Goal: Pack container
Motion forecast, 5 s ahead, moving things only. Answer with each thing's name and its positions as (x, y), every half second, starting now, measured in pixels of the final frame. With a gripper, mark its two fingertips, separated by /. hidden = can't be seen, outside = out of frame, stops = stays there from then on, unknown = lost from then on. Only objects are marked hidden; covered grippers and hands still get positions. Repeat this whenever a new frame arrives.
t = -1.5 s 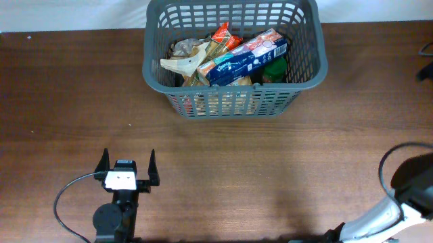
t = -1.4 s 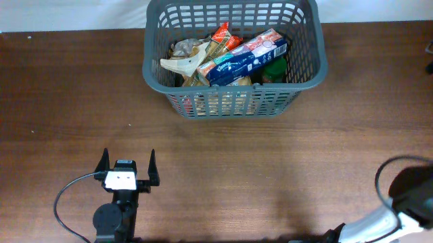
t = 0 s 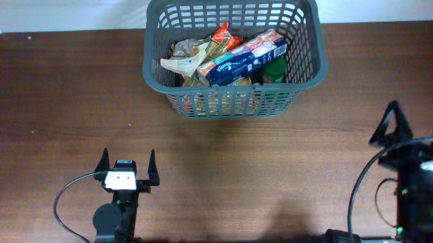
robot's right gripper: (394, 105)/outside (361, 127)/(400, 136) (357, 139)/(395, 146) (343, 137)/(379, 145) (327, 136)/(359, 143) (320, 141)/(352, 148) (315, 142)/(349, 146) stops

